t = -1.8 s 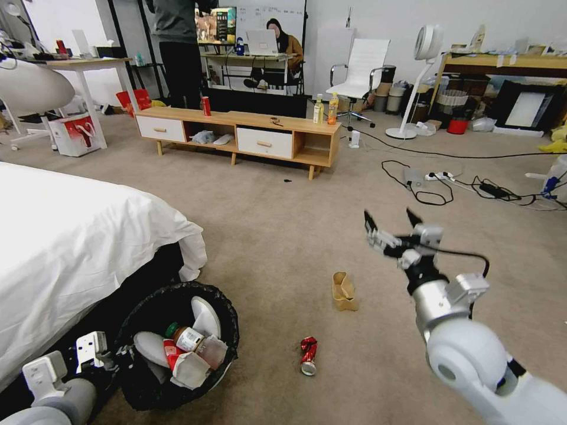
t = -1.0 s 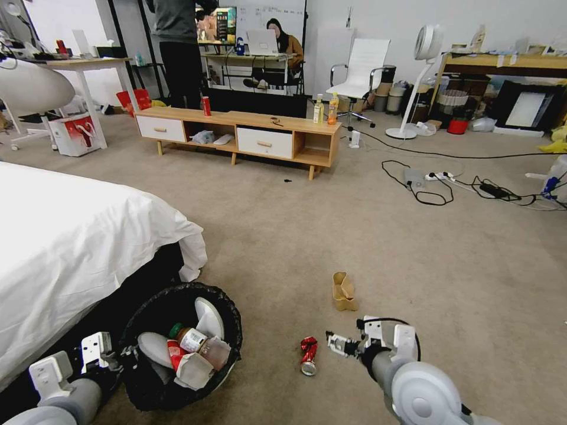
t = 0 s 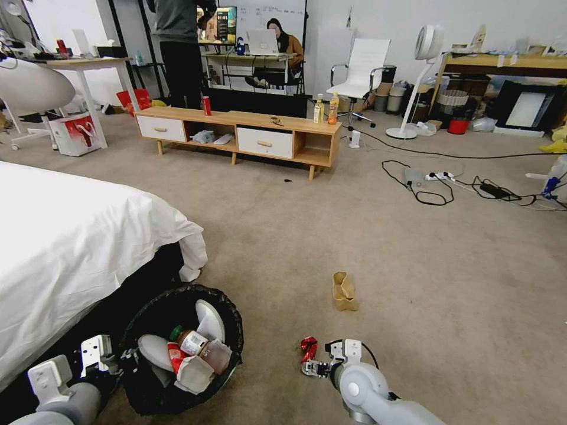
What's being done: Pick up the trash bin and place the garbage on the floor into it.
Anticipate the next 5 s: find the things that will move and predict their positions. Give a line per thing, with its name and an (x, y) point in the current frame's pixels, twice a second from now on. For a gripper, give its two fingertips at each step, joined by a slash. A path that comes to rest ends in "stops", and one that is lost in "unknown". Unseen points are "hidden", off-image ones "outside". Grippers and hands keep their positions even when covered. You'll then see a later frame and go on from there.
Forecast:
black-lined trash bin: (182, 349) (182, 349) (183, 349) (183, 349) (184, 350) (186, 351) (185, 350) (190, 344) (193, 340) stops
crushed red can: (308, 356) (308, 356) (308, 356) (308, 356) (308, 356) (311, 357) (327, 344) (289, 276) (253, 230) (227, 276) (207, 313)
robot's left gripper: (138, 346)/(138, 346) (139, 345)/(140, 345) (141, 345)/(141, 344) (141, 346)/(142, 345) (142, 346)/(143, 346) (144, 347)/(144, 347) (144, 347)/(145, 346) (149, 339)/(150, 338) (151, 335)/(151, 335) stops
robot's right gripper: (339, 369)/(308, 364) (329, 370)/(299, 366) (326, 367)/(298, 363) (324, 364)/(297, 361) (317, 363)/(296, 362) (315, 368)/(302, 367) (322, 361)/(310, 360) (314, 264)/(300, 265) (246, 239)/(230, 242) (204, 297)/(185, 305) (217, 330)/(200, 339)

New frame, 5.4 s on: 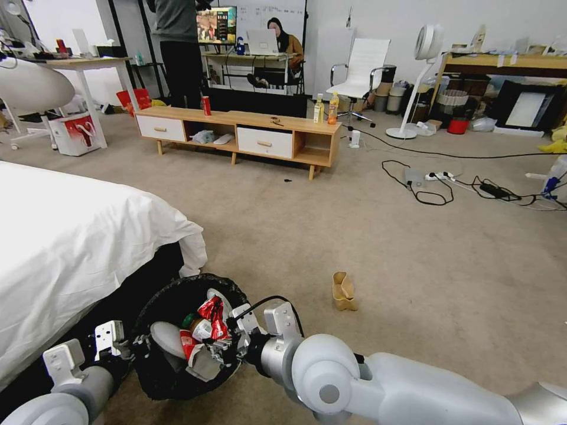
black-lined trash bin: (192, 336) (192, 339) (192, 340) (189, 343) (186, 346) (183, 349) (185, 351) stops
crushed red can: (215, 320) (217, 338) (219, 359) (217, 360) (215, 361) (214, 361) (216, 363) stops
brown paper bag: (344, 292) (344, 292) (344, 292) (344, 292) (344, 292) (344, 292) (344, 292) (344, 292) (344, 293) (346, 297) (351, 321)
robot's left gripper: (151, 333)/(151, 332) (150, 334)/(151, 334) (150, 336)/(151, 336) (146, 336)/(147, 336) (140, 338)/(141, 337) (137, 345)/(138, 345) stops
robot's right gripper: (223, 334)/(207, 343) (227, 331)/(194, 348) (227, 313)/(189, 331) (275, 260)/(238, 269) (378, 177)/(338, 174) (461, 186)/(408, 186) (474, 227)/(415, 230) (478, 257)/(419, 257) (485, 275)/(425, 271) stops

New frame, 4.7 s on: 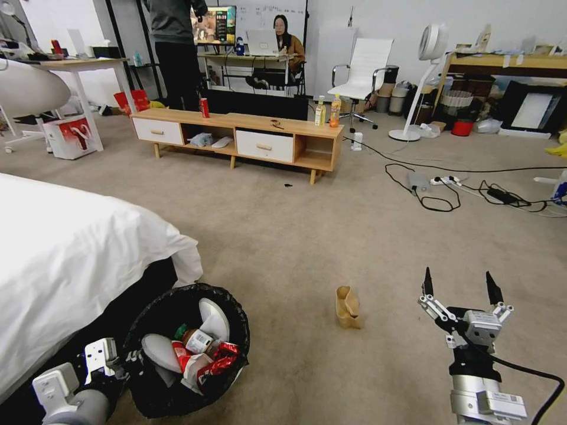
brown paper bag: (348, 308) (353, 330) (355, 335) (343, 332) (319, 329) (318, 337) (318, 345) (319, 352) (320, 357) stops
robot's right gripper: (488, 278)/(428, 273) (489, 278)/(430, 273) (488, 278)/(428, 273) (487, 278)/(428, 273) (484, 279)/(426, 274) (475, 279)/(419, 275) (473, 279)/(417, 275) (470, 278)/(415, 275) (430, 290)/(388, 282) (364, 319)/(329, 312) (356, 351)/(322, 347)

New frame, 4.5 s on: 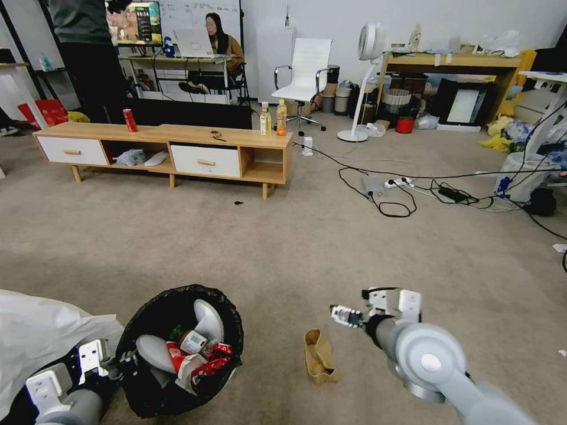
black-lined trash bin: (181, 351) (182, 352) (182, 352) (183, 353) (184, 354) (186, 354) (188, 354) (190, 351) (192, 348) (193, 345) (193, 342)
crushed red can: (212, 362) (212, 363) (213, 364) (214, 366) (215, 366) (216, 366) (219, 365) (220, 363) (222, 361) (223, 358) (223, 355)
brown paper bag: (320, 357) (320, 357) (320, 357) (320, 357) (321, 357) (322, 357) (325, 361) (310, 338) (284, 299) (258, 259) (233, 268)
robot's left gripper: (136, 348)/(137, 347) (137, 349)/(138, 349) (138, 350)/(139, 350) (139, 350)/(140, 350) (141, 350)/(142, 350) (142, 351)/(143, 351) (146, 351)/(147, 351) (147, 351)/(148, 351) (149, 346)/(150, 346) (152, 341)/(153, 341) (152, 338)/(152, 338)
robot's right gripper: (364, 319)/(329, 312) (356, 351)/(322, 347) (344, 354)/(312, 351) (331, 351)/(301, 348) (330, 354)/(301, 353) (323, 358)/(311, 359) (322, 366)/(322, 366) (335, 350)/(335, 350) (340, 294)/(340, 294) (275, 248)/(275, 248) (213, 275)/(213, 275)

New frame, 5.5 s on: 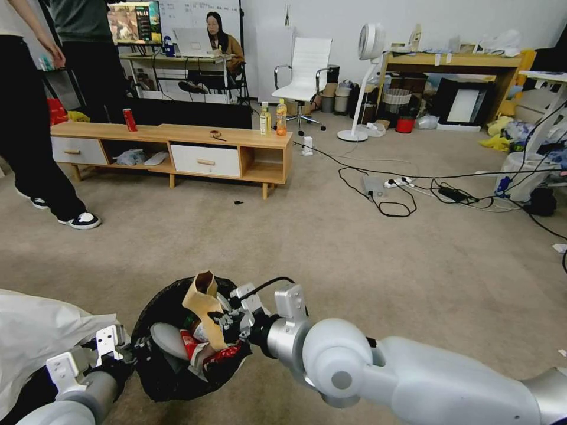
black-lined trash bin: (192, 338) (193, 339) (194, 341) (195, 342) (194, 342) (193, 343) (192, 344) (188, 346) (191, 349) (194, 352) (197, 355)
brown paper bag: (208, 310) (208, 317) (208, 325) (207, 332) (209, 333) (210, 333) (210, 334) (207, 336) (210, 339) (213, 342) (216, 345)
robot's left gripper: (151, 334)/(151, 334) (152, 334)/(153, 334) (155, 336)/(155, 336) (155, 337)/(156, 337) (154, 338)/(155, 337) (153, 339)/(154, 339) (150, 339)/(151, 339) (144, 343)/(145, 342) (140, 349)/(141, 349) (147, 351)/(148, 351) (151, 349)/(152, 348)
robot's right gripper: (212, 316)/(211, 316) (217, 337)/(217, 338) (208, 342)/(208, 342) (212, 339)/(208, 341) (229, 323)/(203, 334) (240, 311)/(200, 327) (273, 224)/(232, 231) (387, 129)/(347, 122) (476, 163)/(420, 161) (475, 241)/(415, 245) (463, 263)/(407, 263)

